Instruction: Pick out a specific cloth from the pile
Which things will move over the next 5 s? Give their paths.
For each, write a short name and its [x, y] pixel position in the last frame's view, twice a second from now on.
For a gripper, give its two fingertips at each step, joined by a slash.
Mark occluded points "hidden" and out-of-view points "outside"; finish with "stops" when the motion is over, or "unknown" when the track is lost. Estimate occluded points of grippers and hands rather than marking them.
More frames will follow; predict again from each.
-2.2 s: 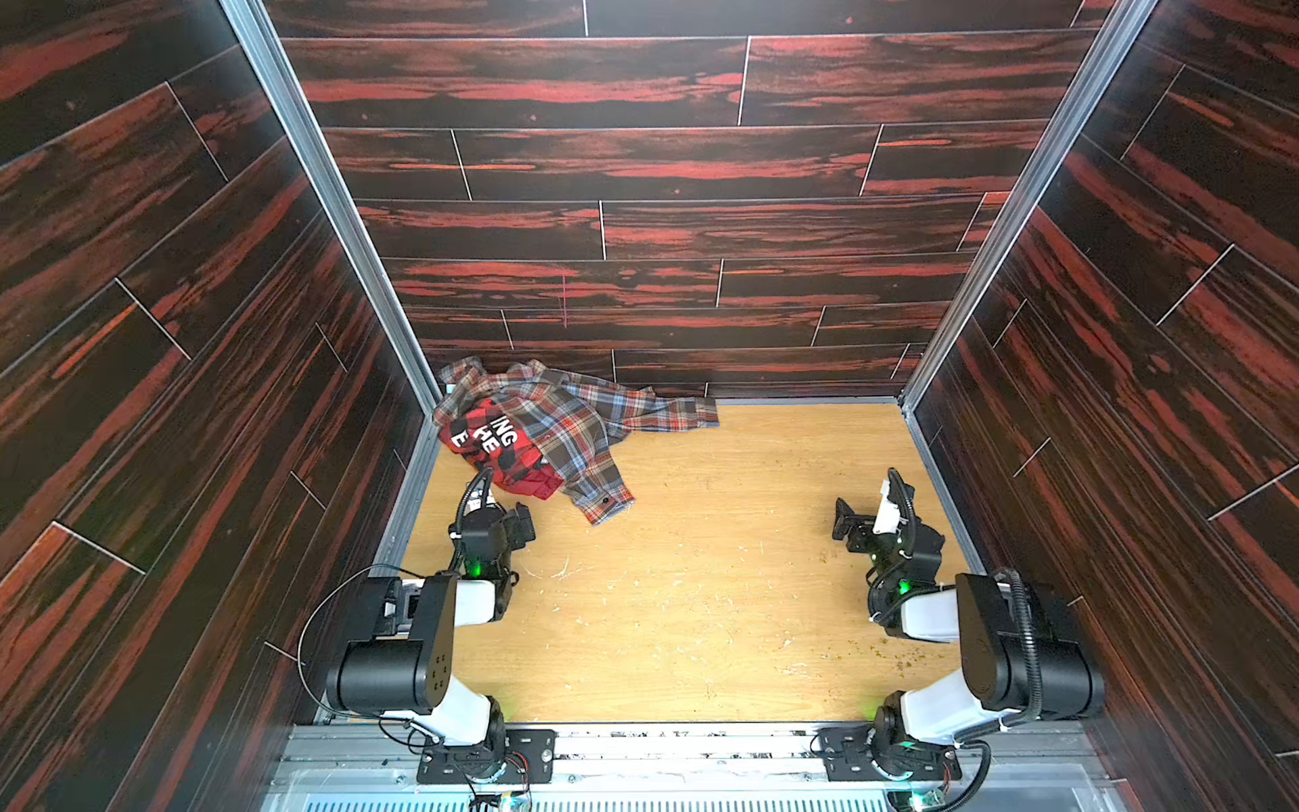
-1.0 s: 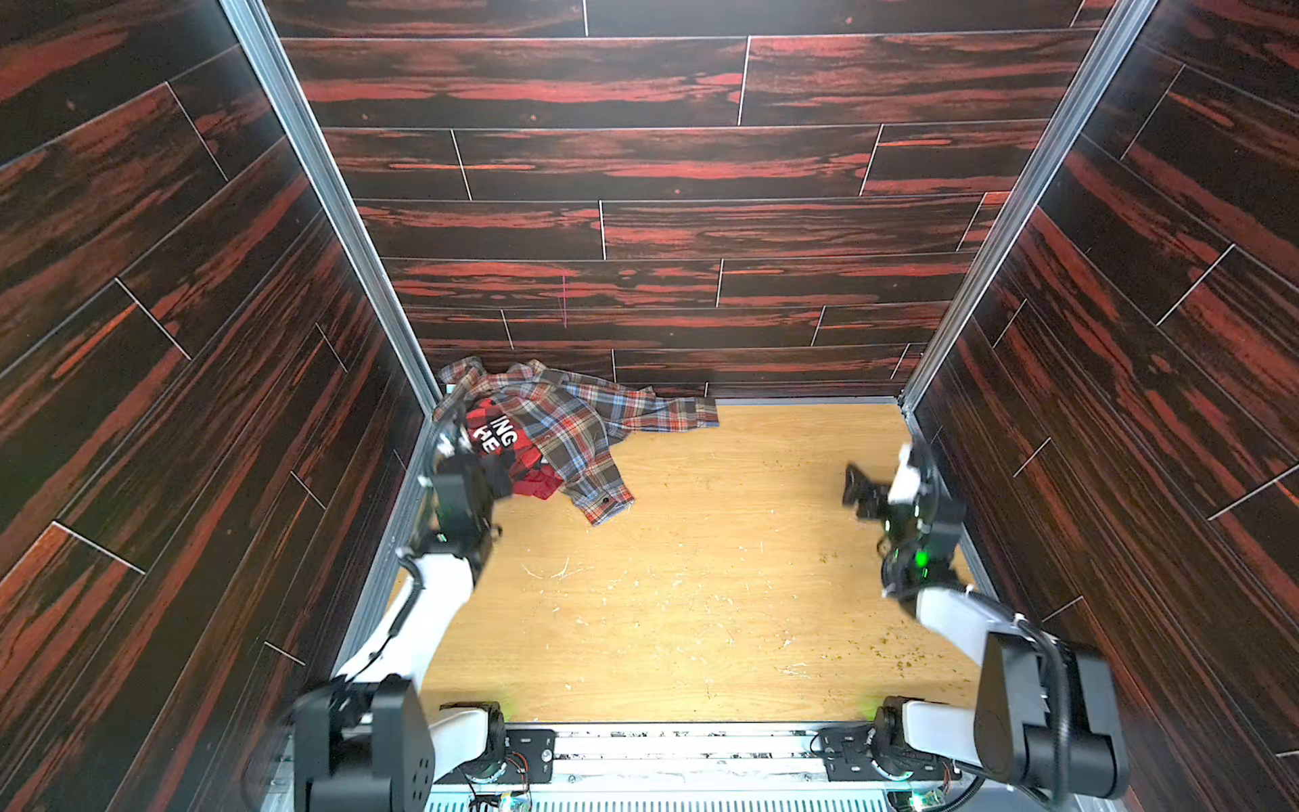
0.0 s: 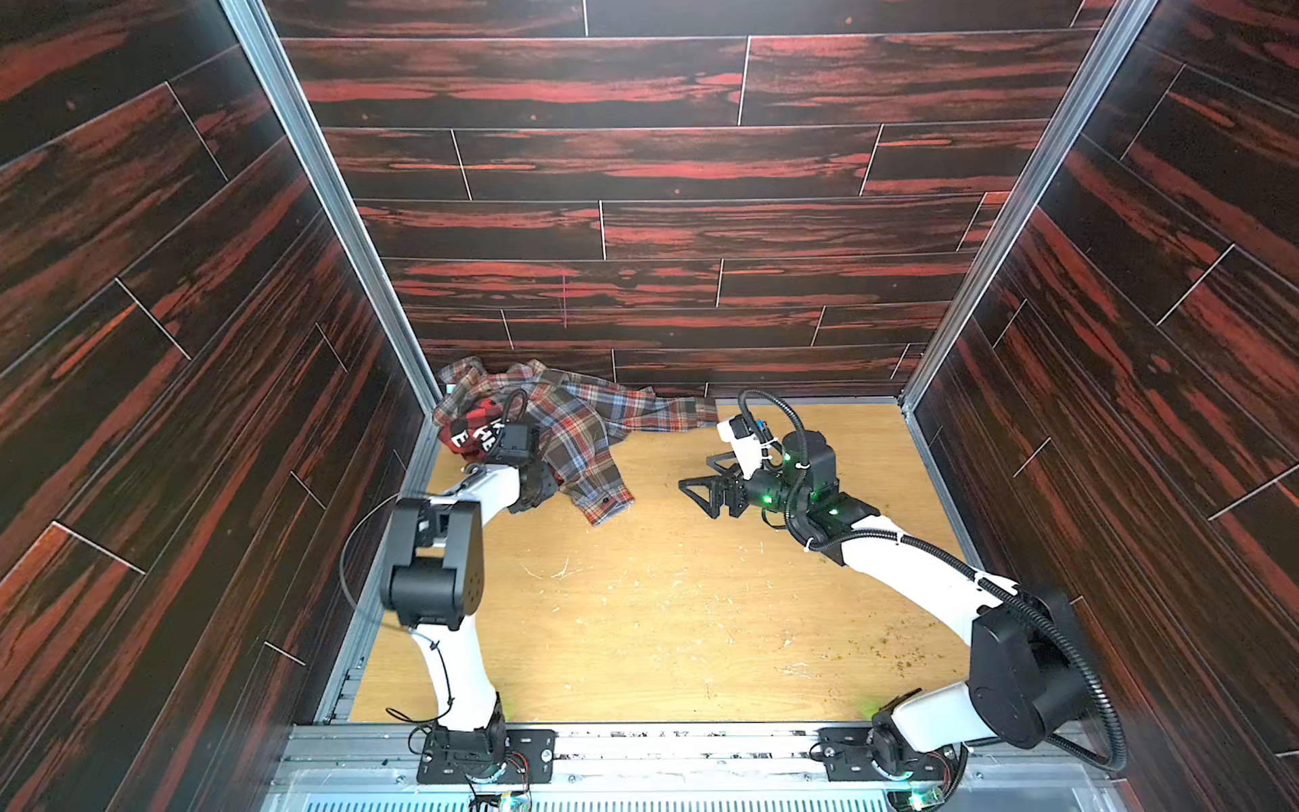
plain red cloth: hidden hidden hidden [524, 366] [582, 312] [728, 430] [784, 489] [783, 493] [783, 493] [865, 369] [856, 368]
left gripper: [511, 507]/[552, 489] [520, 503]/[552, 489] [521, 452]/[543, 445] [498, 311]/[514, 309] [553, 241]/[565, 236] [712, 370]/[724, 361] [711, 462]/[726, 447] [684, 495]/[700, 476] stops
right gripper: [680, 483]/[710, 459] [682, 491]/[714, 467] [682, 491]/[714, 467] [689, 488]/[723, 466] [736, 476]/[774, 466] [799, 474]/[842, 475] [822, 472]/[854, 462] [834, 459]/[852, 443] [838, 455]/[846, 443] [919, 279]/[927, 269] [911, 251]/[919, 242]

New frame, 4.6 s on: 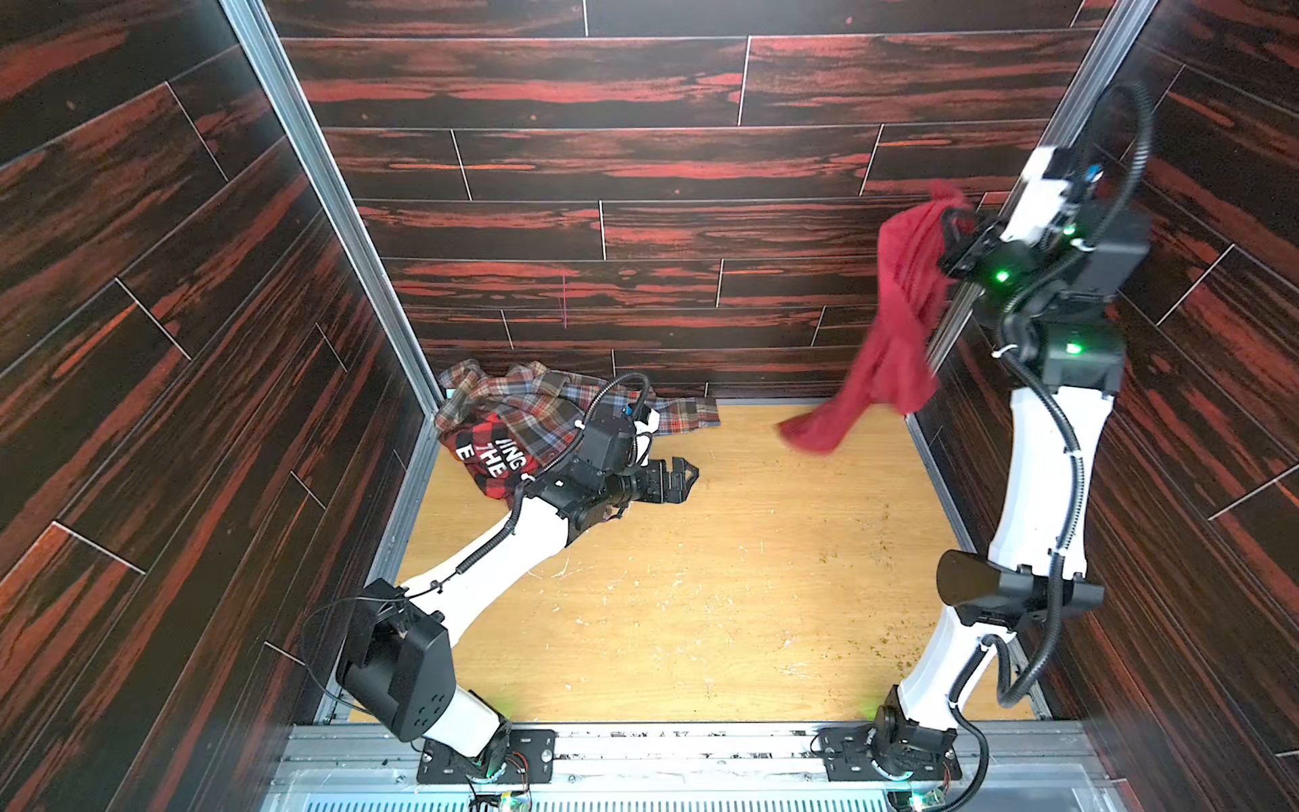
plain red cloth: [895, 325] [842, 384] [818, 435] [806, 447] [795, 459] [793, 470] [794, 473] [794, 473] [794, 474] [792, 482] [806, 496]
right gripper: [946, 223]/[954, 213] [899, 261]/[907, 253] [897, 343]/[905, 335] [840, 355]/[848, 347] [815, 401]/[825, 393] [824, 449]/[837, 430] [818, 463]/[832, 439] [793, 466]/[803, 442] [766, 468]/[774, 447] [777, 472]/[783, 462] [807, 478]/[815, 470]

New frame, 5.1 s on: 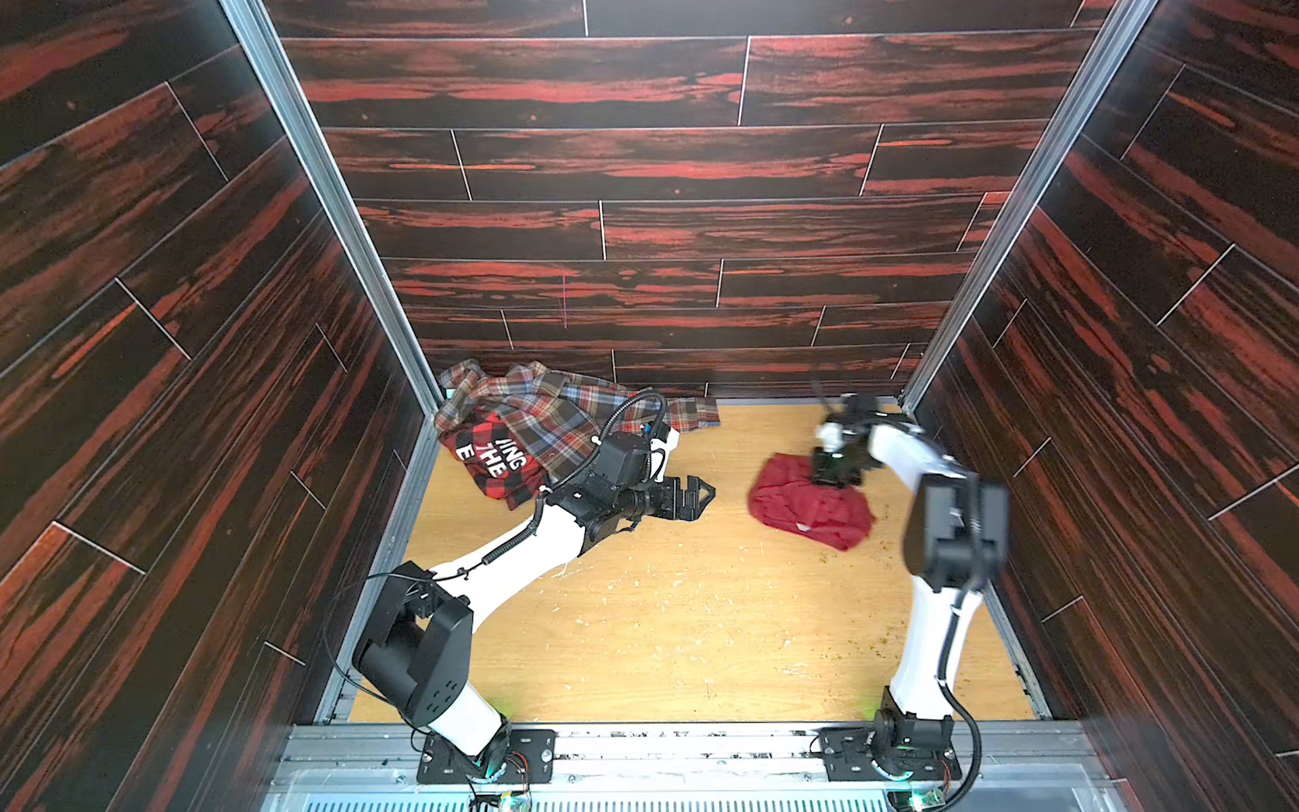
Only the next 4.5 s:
plain red cloth: [810, 499] [861, 467] stops
left gripper: [696, 516]/[714, 489] [696, 516]/[714, 489] [691, 519]/[710, 491] [692, 510]/[712, 480] [680, 505]/[702, 471] [645, 499]/[662, 459] [509, 535]/[580, 523] [466, 538]/[540, 530] [461, 526]/[526, 516] [463, 512]/[526, 505]
right gripper: [814, 479]/[822, 471] [873, 432]/[881, 424] [870, 427]/[880, 412] [854, 432]/[865, 409] [865, 408]/[881, 384] [871, 400]/[891, 371] [871, 499]/[913, 504] [860, 522]/[911, 531] [846, 513]/[900, 517] [838, 499]/[893, 505]

